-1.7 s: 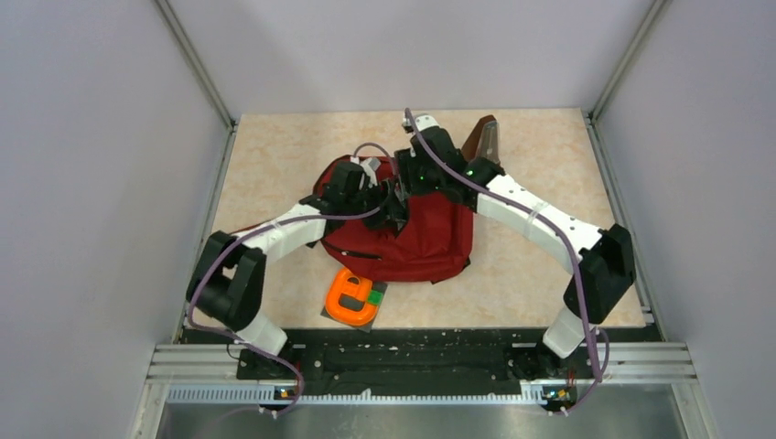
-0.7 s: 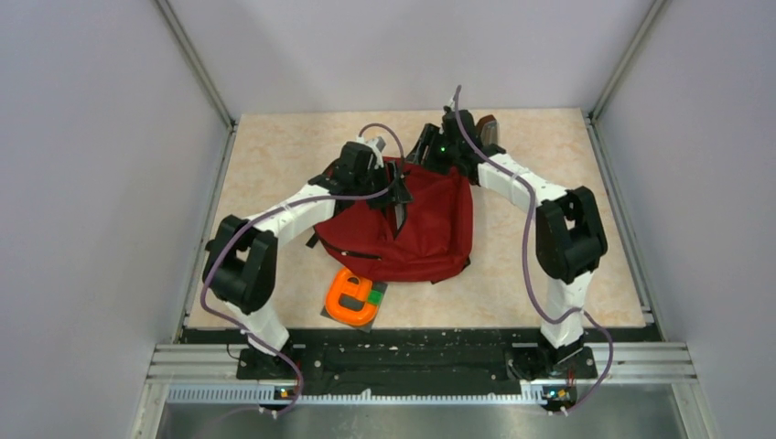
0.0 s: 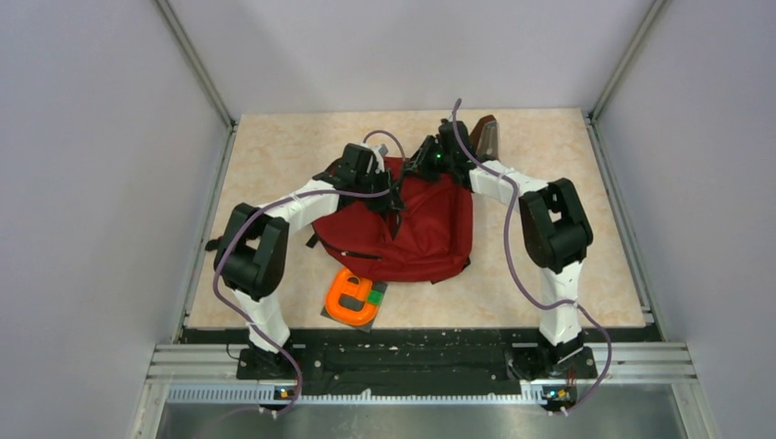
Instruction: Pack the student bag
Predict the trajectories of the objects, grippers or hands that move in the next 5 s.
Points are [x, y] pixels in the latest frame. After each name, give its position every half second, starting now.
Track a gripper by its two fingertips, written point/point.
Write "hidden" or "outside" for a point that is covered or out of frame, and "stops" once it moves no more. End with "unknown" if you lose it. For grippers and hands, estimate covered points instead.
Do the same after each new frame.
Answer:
robot's left gripper: [401, 209]/[405, 208] [380, 198]/[393, 196] [372, 175]/[389, 169] [393, 184]/[402, 181] [402, 185]/[402, 185] [404, 183]/[404, 183] [396, 167]/[396, 167] [379, 158]/[389, 152] [372, 170]/[384, 164] [372, 174]/[383, 168] [386, 167]/[399, 163]
robot's right gripper: [402, 169]/[405, 171] [403, 174]/[403, 174] [399, 184]/[399, 184] [400, 194]/[400, 194] [403, 202]/[403, 202] [407, 204]/[407, 204] [400, 222]/[400, 222] [394, 196]/[409, 193] [390, 193]/[401, 191] [398, 186]/[398, 186] [395, 187]/[395, 187]

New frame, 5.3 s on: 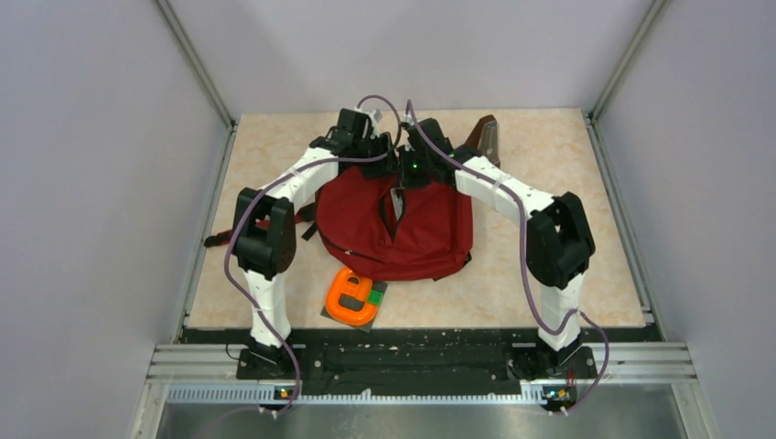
robot's left gripper: [390, 176]/[403, 173] [400, 178]/[400, 178] [400, 170]/[400, 170] [395, 159]/[395, 159] [396, 157]/[396, 157] [397, 157]/[397, 157] [397, 155]/[397, 155] [397, 155]/[397, 155] [395, 154]/[395, 154] [394, 150]/[394, 150] [391, 146]/[391, 146]
robot's right gripper: [395, 186]/[395, 186] [398, 198]/[398, 198] [400, 215]/[400, 215] [390, 178]/[402, 177] [392, 181]/[397, 182] [396, 186]/[401, 187] [399, 190]/[406, 191] [391, 178]/[395, 179] [389, 177]/[389, 177] [386, 188]/[386, 188] [392, 222]/[392, 222]

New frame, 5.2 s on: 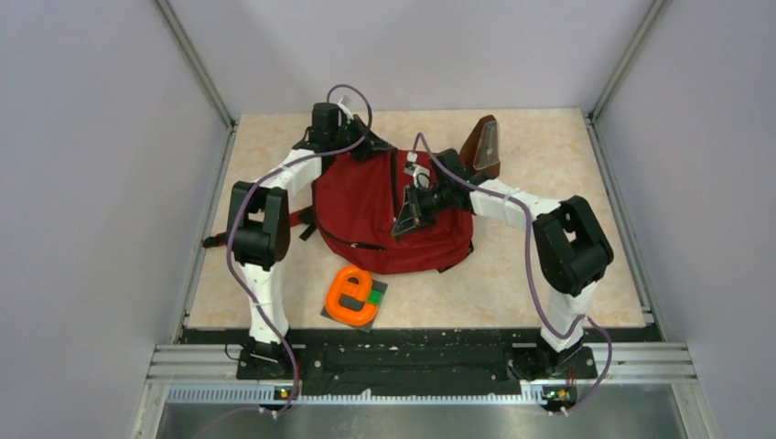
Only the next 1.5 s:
robot's left gripper: [390, 145]/[390, 145] [374, 145]/[389, 131] [318, 145]/[340, 132] [255, 176]/[284, 162]
robot's right gripper: [393, 235]/[393, 235] [388, 239]/[407, 238] [445, 184]/[472, 185] [536, 173]/[576, 180]

